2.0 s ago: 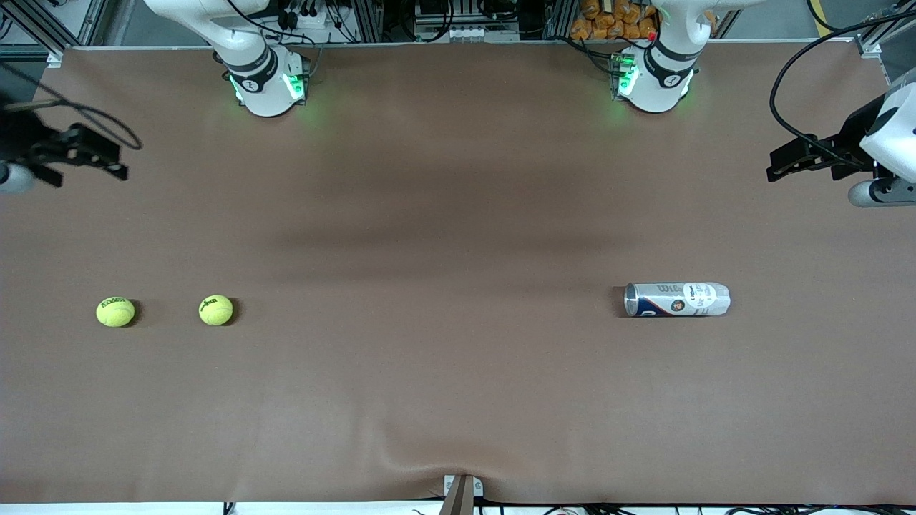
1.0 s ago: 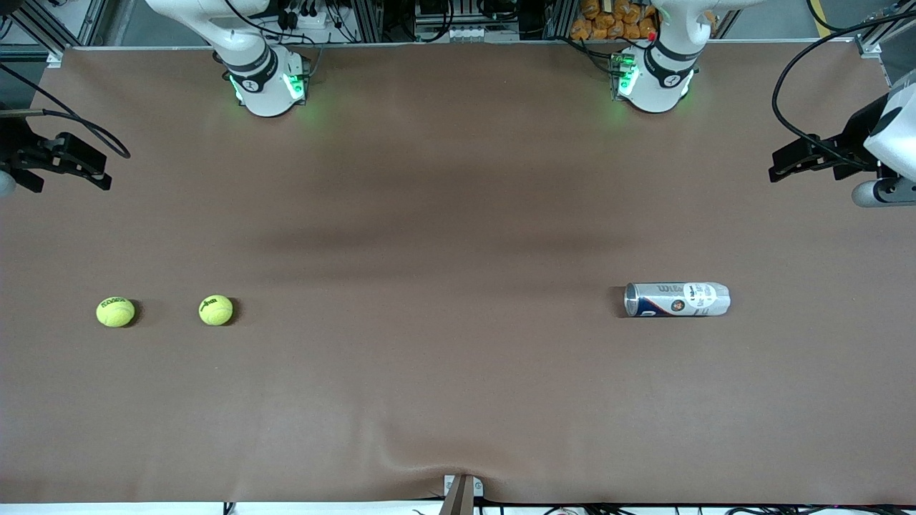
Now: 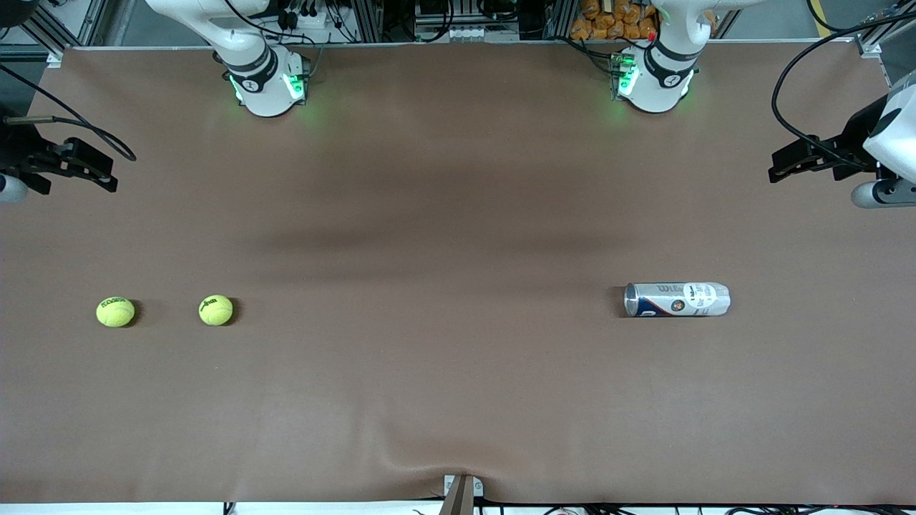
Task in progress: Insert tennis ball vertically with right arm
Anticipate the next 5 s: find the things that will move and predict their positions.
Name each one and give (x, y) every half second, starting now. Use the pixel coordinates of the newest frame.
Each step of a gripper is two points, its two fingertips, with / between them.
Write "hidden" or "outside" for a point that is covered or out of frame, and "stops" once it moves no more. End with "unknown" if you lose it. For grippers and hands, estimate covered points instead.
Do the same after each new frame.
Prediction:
yellow tennis ball: (216, 310) (216, 310) (216, 310) (216, 310) (216, 310) (216, 310) (216, 310) (215, 311) (211, 312) (169, 262) (119, 203)
white and blue tennis ball can: (677, 299) (677, 299) (677, 299) (677, 299) (677, 299) (677, 299) (677, 301) (676, 302) (674, 302) (662, 309) (625, 310)
robot's left gripper: (771, 178)/(831, 174) (758, 184)/(817, 188) (721, 228)/(768, 252) (697, 251)/(732, 286) (683, 273)/(705, 310) (668, 280)/(685, 317) (657, 284)/(673, 320) (655, 288)/(669, 324) (656, 292)/(668, 321) (653, 297)/(664, 327) (605, 301)/(615, 333)
robot's right gripper: (52, 189)/(113, 187) (86, 225)/(141, 223) (114, 233)/(163, 232) (156, 257)/(199, 255) (179, 287)/(219, 286) (191, 300)/(229, 298) (193, 305)/(232, 303) (195, 312)/(233, 310) (197, 316)/(224, 314) (165, 276)/(194, 275) (105, 209)/(141, 208)

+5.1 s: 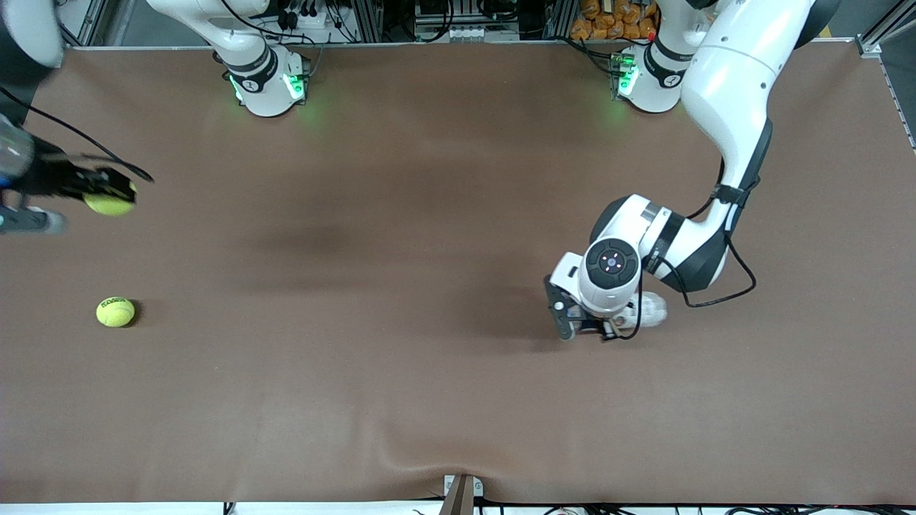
yellow tennis ball: (110, 193) (62, 160) (67, 171) (107, 181) (147, 190) (213, 218) (283, 251) (337, 265) (366, 274) (374, 277) (375, 278)
white and blue tennis ball can: (615, 309) (506, 300) (411, 288) (398, 286) (387, 284) stops
robot's left gripper: (593, 299)/(604, 332) (497, 288)/(512, 322) (400, 279)/(419, 314) (372, 285)/(393, 313) (368, 279)/(389, 306) stops
robot's right gripper: (95, 198)/(132, 198) (39, 160)/(82, 160) (52, 177)/(93, 177) (51, 177)/(92, 177) (114, 191)/(153, 193) (208, 214)/(242, 219) (267, 254)/(299, 259) (333, 266)/(364, 270) (358, 273)/(389, 275) stops

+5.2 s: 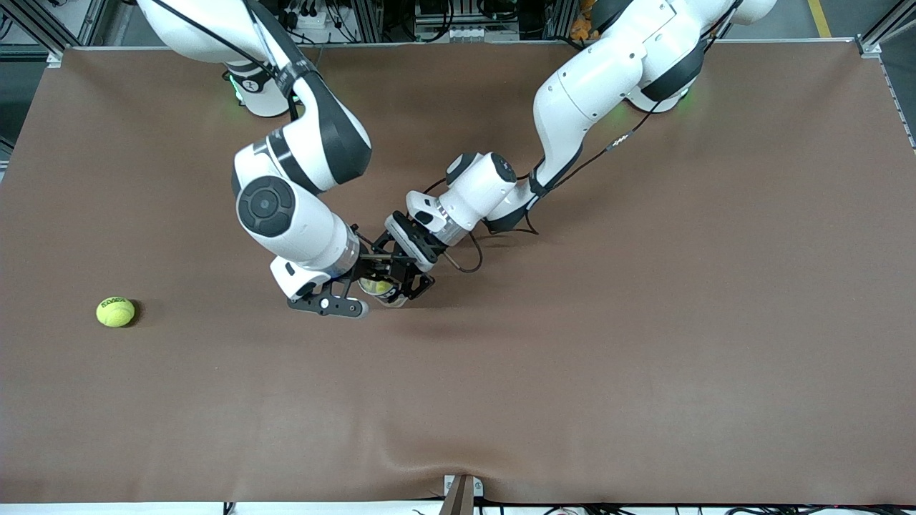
yellow tennis ball: (116, 312) (116, 312) (116, 312) (116, 312) (116, 312) (116, 312) (116, 312) (116, 312) (108, 300) (98, 286) (125, 262)
robot's right gripper: (351, 275)/(395, 280) (255, 249)/(302, 252) (113, 260)/(164, 254) (56, 292)/(107, 283) (79, 305)/(125, 297) (73, 310)/(119, 302) (89, 312)/(132, 305) (94, 312)/(136, 306) (96, 314)/(127, 309) (76, 299)/(109, 293) (102, 255)/(136, 250)

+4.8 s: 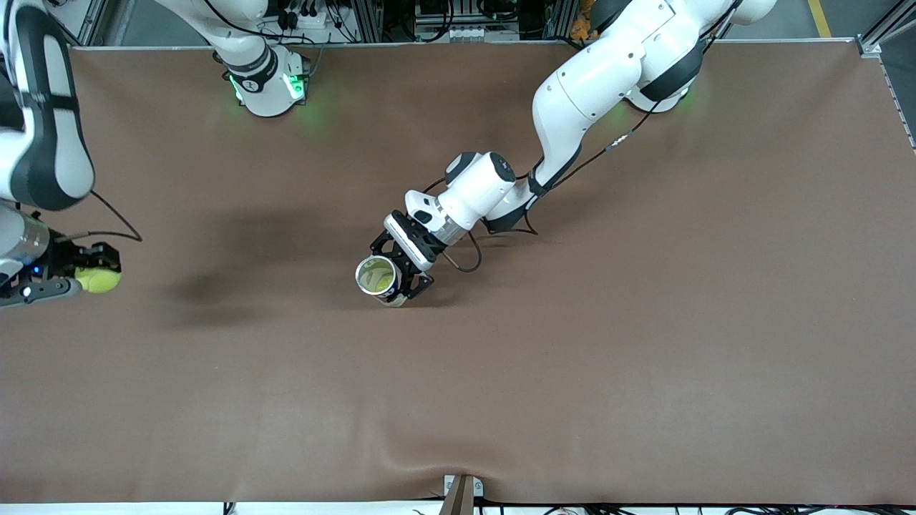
yellow tennis ball: (99, 275) (155, 247) (257, 239) (345, 252) (375, 274) (371, 276) (374, 276) stops
robot's right gripper: (83, 275)/(116, 268) (144, 243)/(176, 242) (250, 231)/(282, 236) (336, 243)/(365, 254) (362, 258)/(390, 270) (357, 265)/(385, 277) (350, 262)/(389, 279) (334, 257)/(375, 275) (334, 254)/(374, 271) (298, 234)/(343, 248) (138, 156)/(199, 165)

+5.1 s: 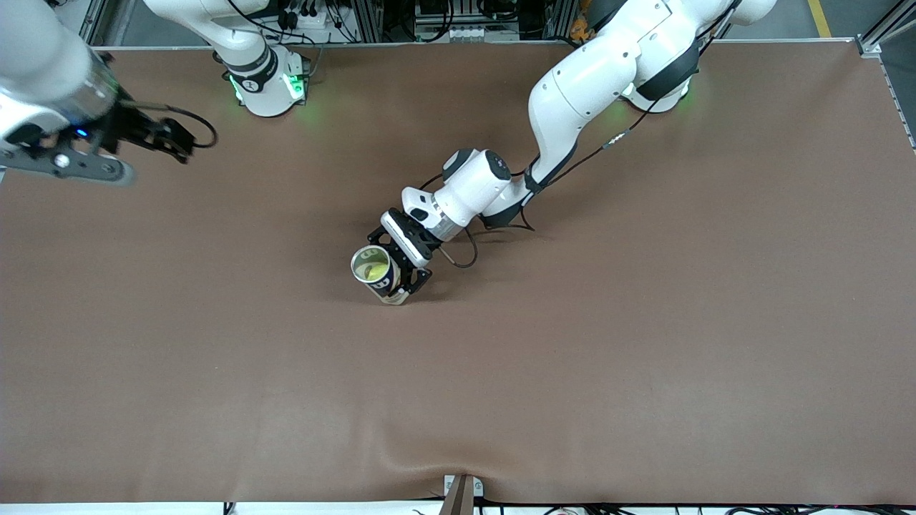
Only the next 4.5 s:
robot's left gripper: (364, 268)/(389, 299) (372, 264)/(396, 296) (392, 254)/(416, 286) (418, 241)/(441, 273) (487, 257)/(514, 290) (624, 282)/(661, 314) (764, 266)/(815, 279) (791, 217)/(851, 220) (780, 173)/(844, 170) (788, 169)/(853, 165)
robot's right gripper: (120, 149)/(183, 157) (55, 152)/(124, 156) (74, 172)/(138, 174) (66, 175)/(130, 178) (31, 159)/(97, 165) (56, 172)/(120, 175) (76, 200)/(139, 201) (63, 205)/(127, 206) stops

